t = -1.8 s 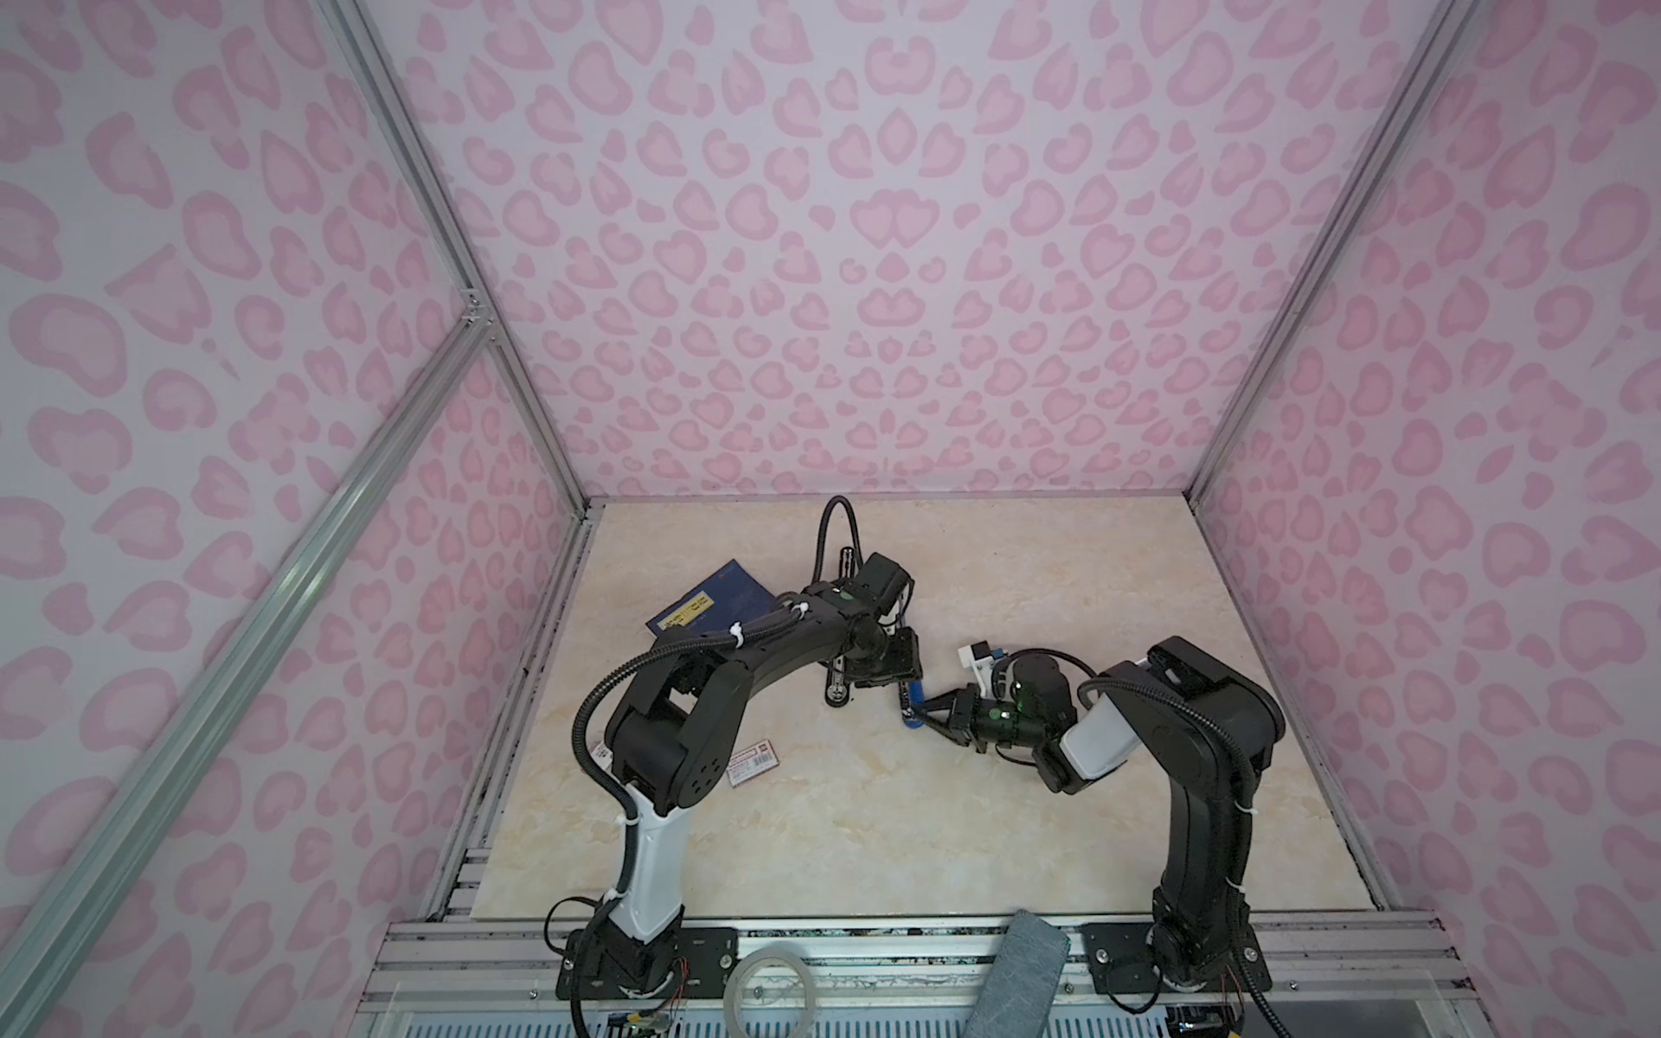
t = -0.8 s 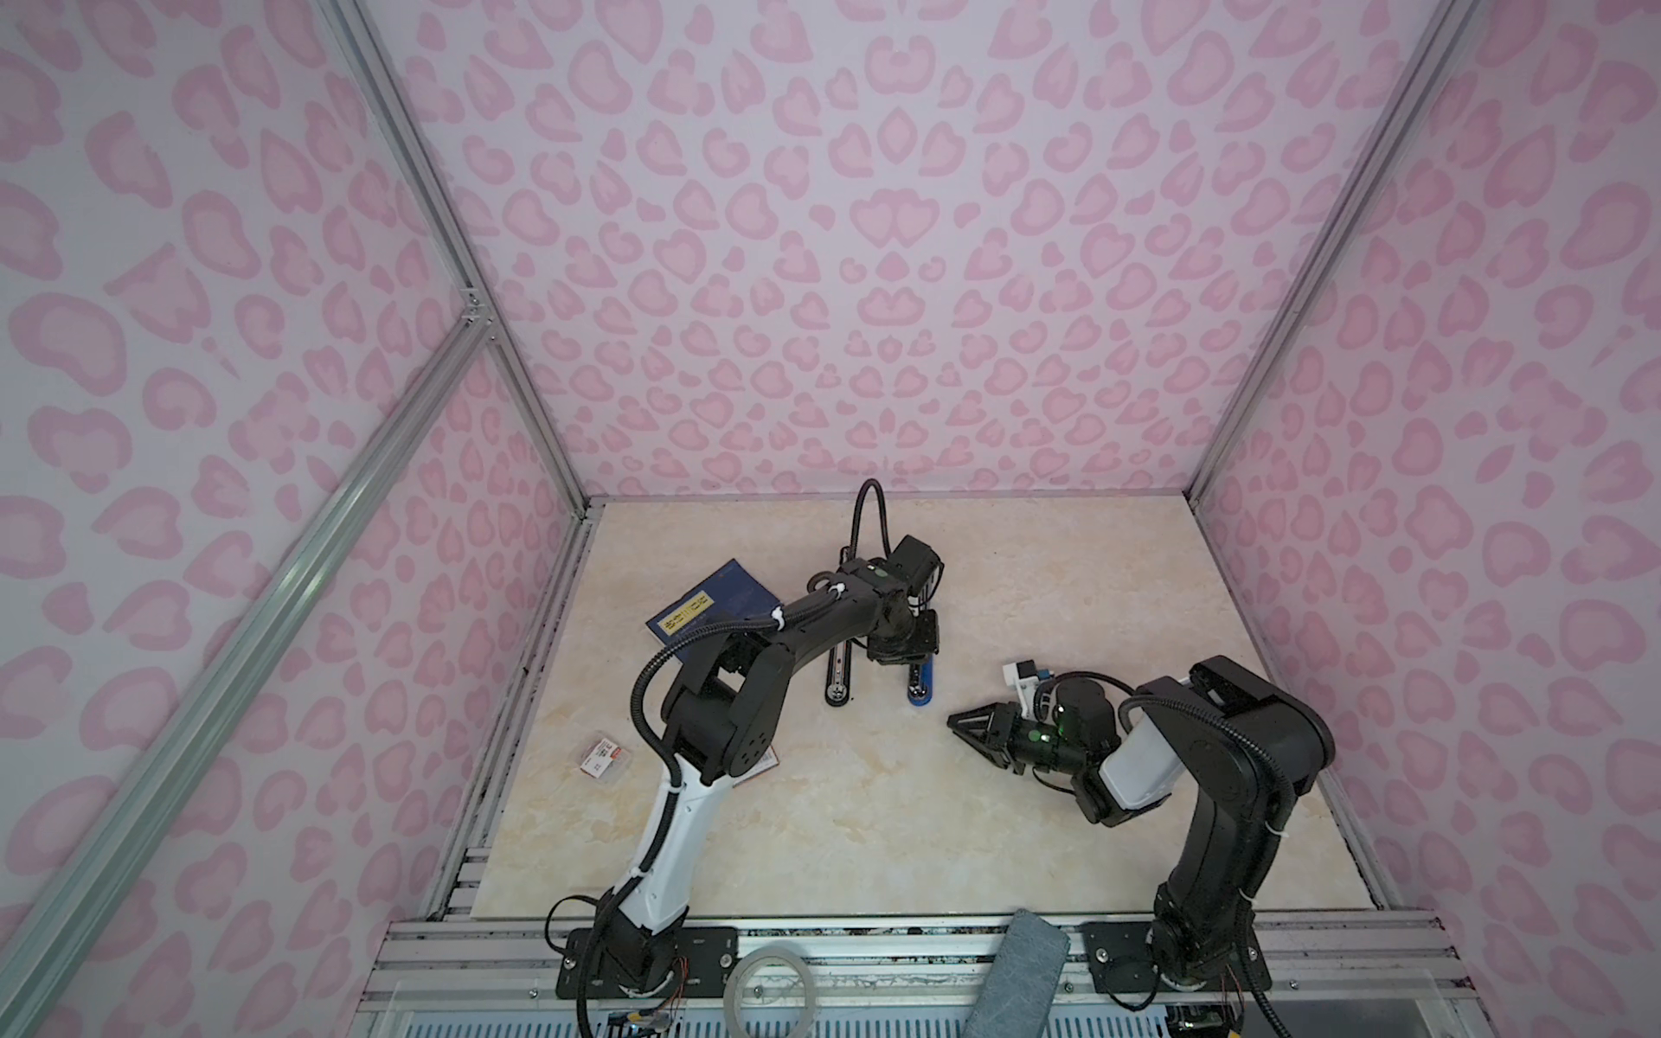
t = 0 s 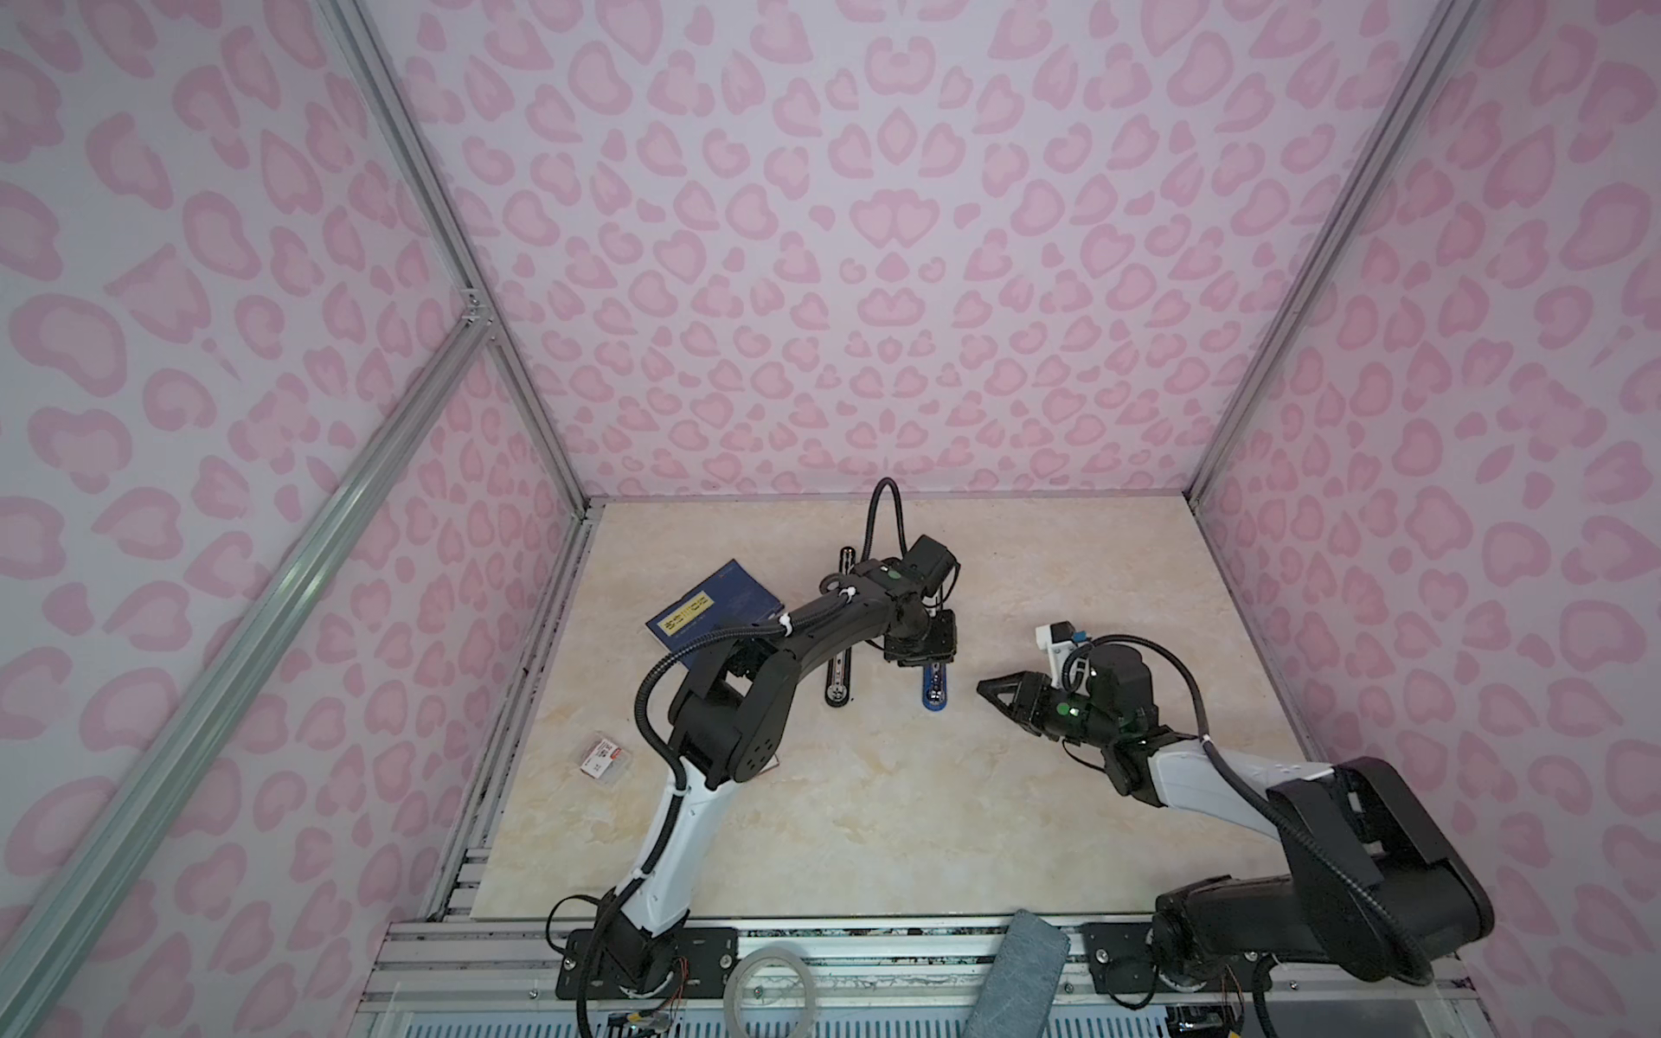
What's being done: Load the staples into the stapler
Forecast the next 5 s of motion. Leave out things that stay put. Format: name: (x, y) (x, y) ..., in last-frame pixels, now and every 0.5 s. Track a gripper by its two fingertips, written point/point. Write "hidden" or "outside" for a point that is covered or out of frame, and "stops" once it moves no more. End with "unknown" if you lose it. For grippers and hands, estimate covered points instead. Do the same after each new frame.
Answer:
red and white staple box sleeve: (750, 763) (750, 763) (750, 763) (750, 763) (758, 769) (763, 783) hidden hidden (810, 780) (830, 790) (836, 792)
robot's left gripper: (931, 660)/(954, 658) (866, 672)/(909, 670) (741, 711)/(795, 693) (724, 733)/(776, 715) (743, 751)/(791, 737) (752, 787)/(798, 778) (798, 798)/(838, 793) (767, 762)/(813, 757) (789, 758)/(822, 755) (807, 778)/(832, 773) (822, 792)/(837, 789)
robot's right gripper: (979, 687)/(987, 692) (966, 689)/(985, 693) (926, 694)/(947, 694) (918, 708)/(938, 706) (920, 711)/(940, 709) stops

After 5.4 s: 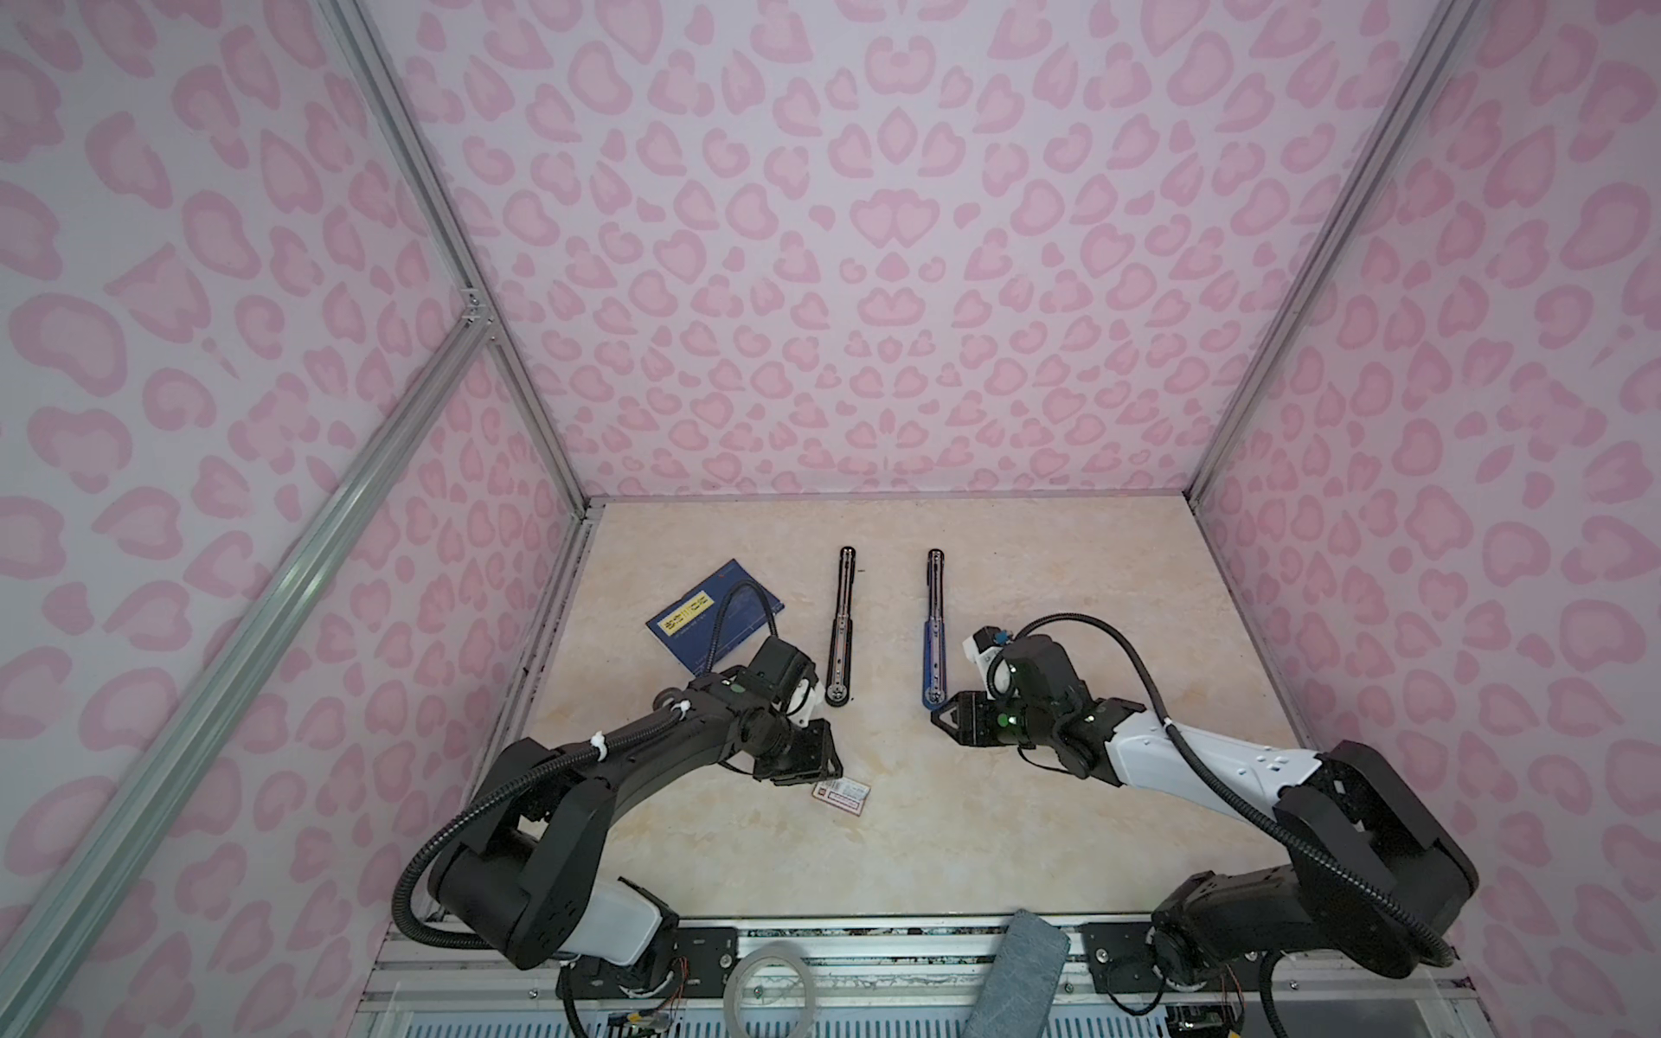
red and white staple box sleeve: (841, 794) (854, 790) (866, 785) (877, 776) (886, 771) stops
robot's left gripper: (821, 777)/(841, 774) (827, 787)/(843, 784) (842, 783)/(843, 783) (851, 776)/(864, 773) (861, 772)/(862, 771) (870, 774)/(870, 774) stops
robot's right gripper: (932, 718)/(951, 717) (934, 721)/(953, 721) (935, 721)/(953, 721) (937, 733)/(956, 732) (921, 768)/(938, 765) (911, 771)/(926, 768) (919, 771)/(928, 769) (934, 770)/(946, 768) (913, 766)/(935, 761) (925, 773)/(938, 769) (933, 775)/(941, 773)

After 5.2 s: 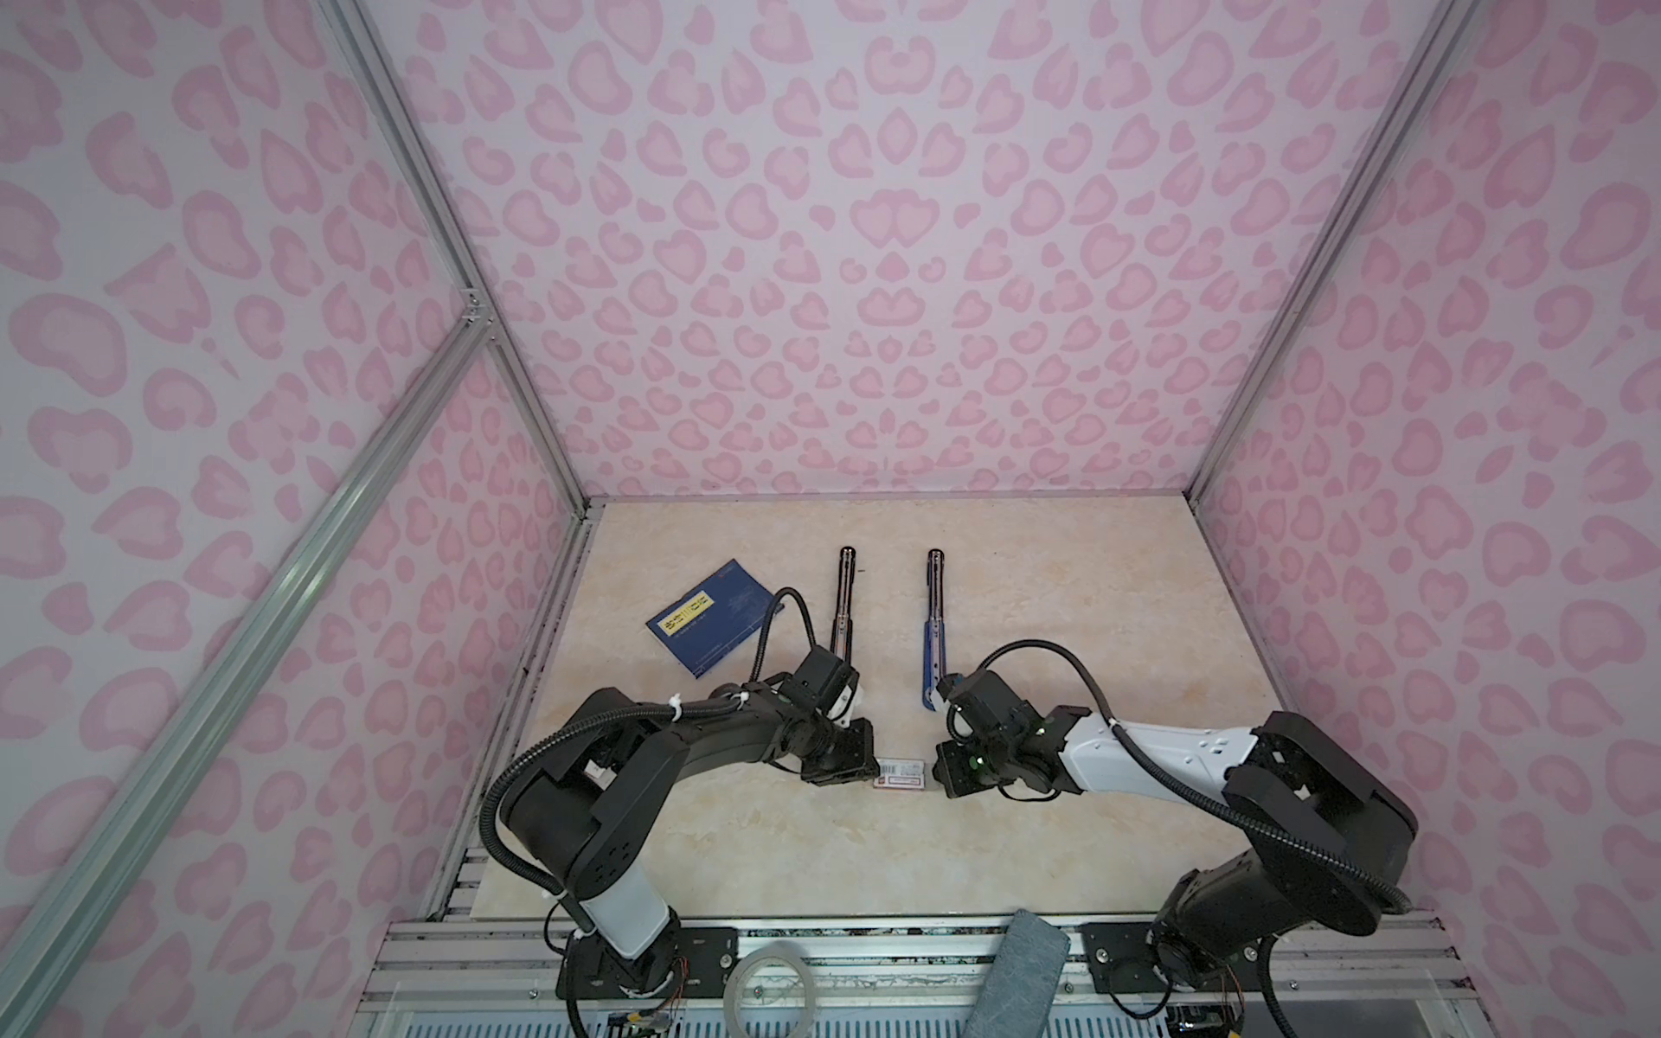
red and white staple box sleeve: (898, 773) (898, 773) (898, 773) (898, 773) (898, 773) (913, 773) (927, 776) stops
robot's left gripper: (874, 775)/(879, 774) (861, 769)/(887, 764) (850, 744)/(887, 741) (838, 706)/(885, 715) (835, 704)/(882, 716) (842, 715)/(887, 730) (877, 739)/(909, 778) (910, 751)/(925, 799) (916, 766)/(925, 804) stops
robot's right gripper: (935, 775)/(940, 774) (944, 772)/(944, 772) (951, 764)/(952, 764) (927, 768)/(949, 762) (926, 772)/(934, 770) (933, 766)/(934, 766) (962, 769)/(962, 769) stops

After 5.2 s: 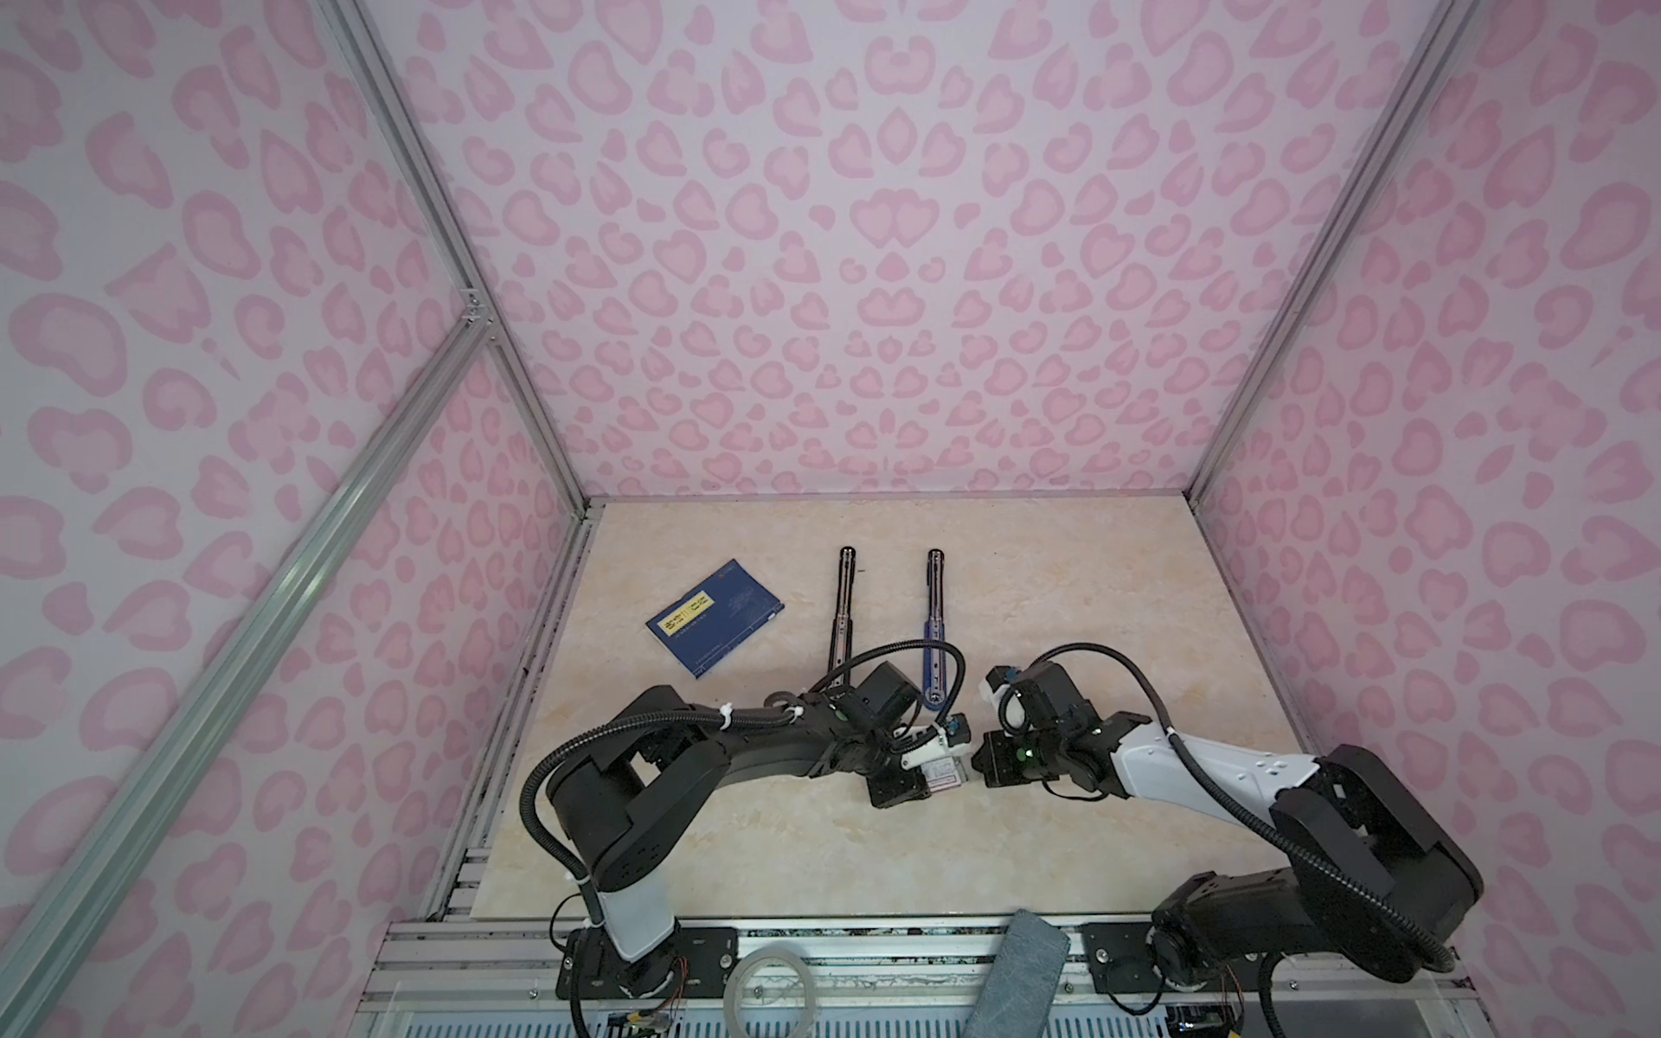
red and white staple box sleeve: (937, 773) (937, 773) (932, 769) (924, 763) hidden hidden hidden hidden (825, 742) stops
inner tray of staples: (947, 771) (967, 767) (986, 764) (980, 762) (952, 757) (913, 751) (890, 757) stops
small strip of staples: hidden (979, 764) (999, 763) (993, 762) (965, 757) (926, 751) (903, 757) stops
robot's left gripper: (916, 767)/(924, 796) (916, 767)/(924, 795) (913, 764)/(923, 791) (882, 756)/(902, 779) (827, 756)/(857, 766) (789, 766)/(826, 767) (788, 750)/(829, 749) (833, 747)/(865, 747) (901, 764)/(914, 765) stops
robot's right gripper: (974, 764)/(974, 764) (994, 761)/(994, 761) (1021, 761)/(1021, 761) (1019, 760)/(1019, 760) (982, 760)/(982, 760) (944, 746)/(944, 746) (920, 756)/(921, 756) (923, 760)/(931, 761) (953, 757)/(958, 758) (969, 757)/(974, 757) (981, 756)/(986, 757)

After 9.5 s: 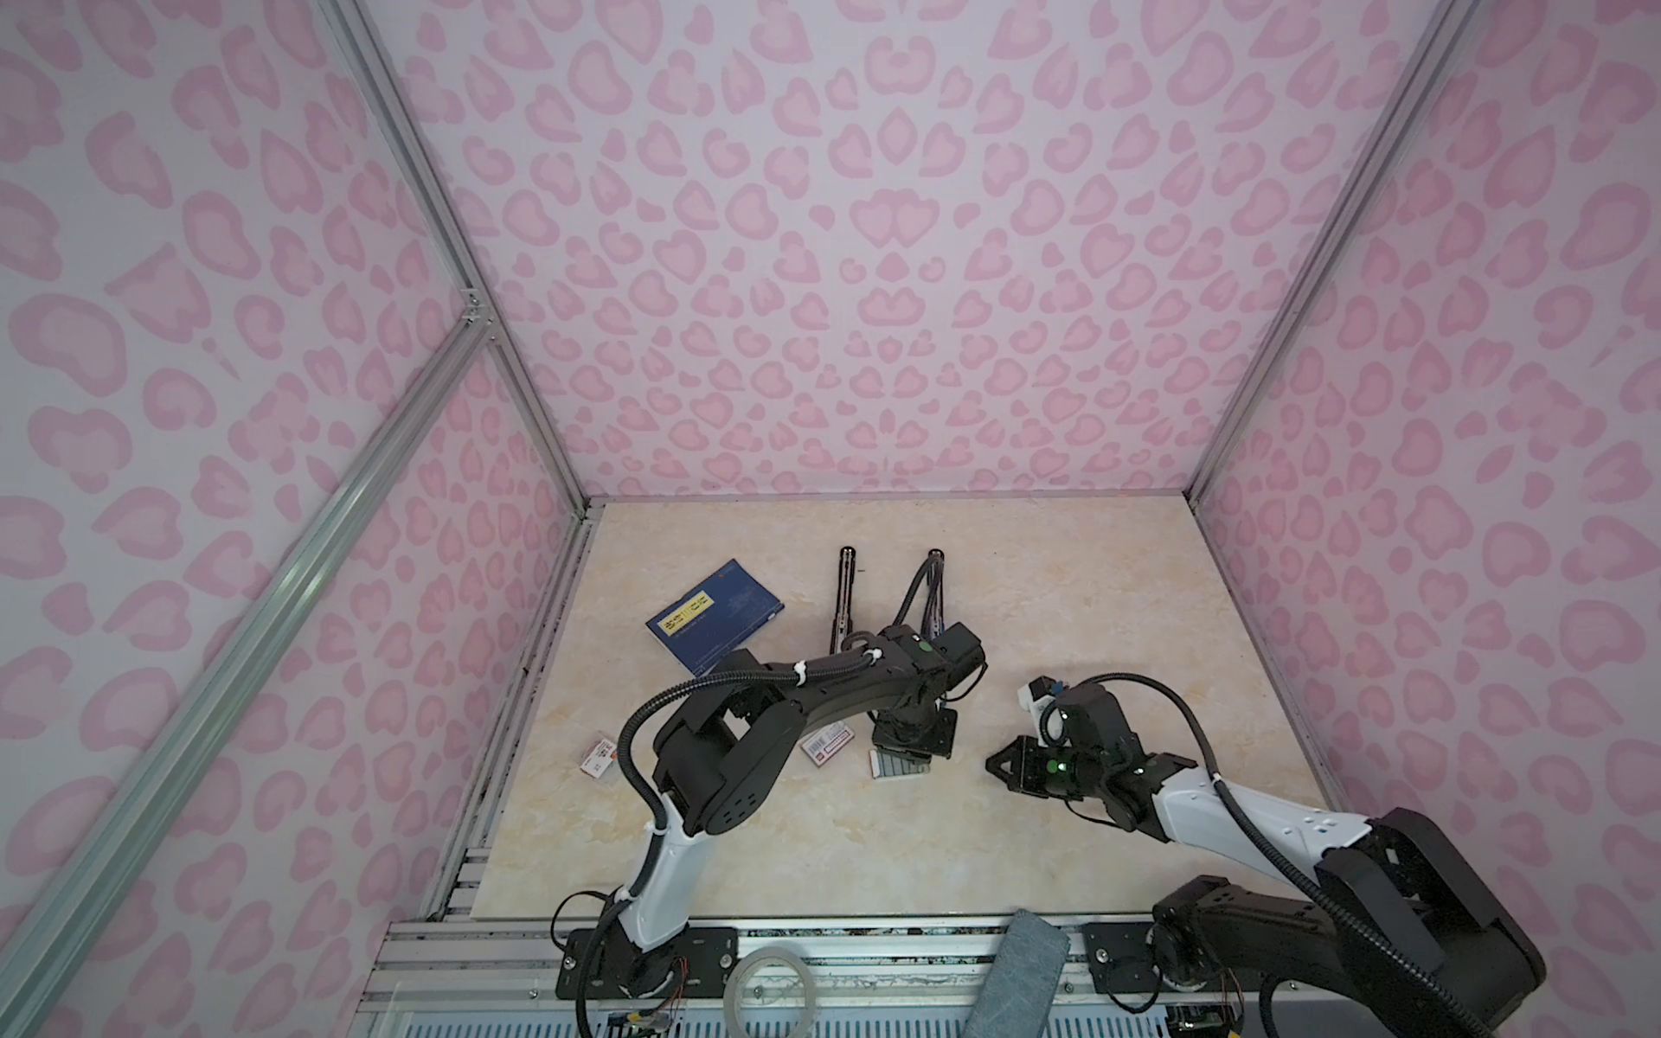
small strip of staples: (911, 760) (911, 755) hidden hidden hidden hidden hidden (929, 649) stops
robot's left gripper: (919, 760)/(923, 761) (920, 758)/(921, 758) (916, 759)/(917, 760) (912, 749)/(913, 749) (910, 754)/(911, 755) (896, 701)/(898, 701) (903, 643)/(904, 644) (924, 647)/(924, 648) (929, 639)/(929, 639) (936, 644)/(936, 644) (939, 647)/(939, 648)
robot's right gripper: (987, 765)/(990, 766) (987, 767)/(990, 768) (987, 766)/(990, 767) (986, 764)/(989, 764) (985, 763)/(987, 764) (976, 717)/(981, 718) (965, 649)/(975, 648) (974, 612)/(980, 608) (971, 603)/(969, 596) (959, 614)/(951, 605) (951, 632)/(945, 621)

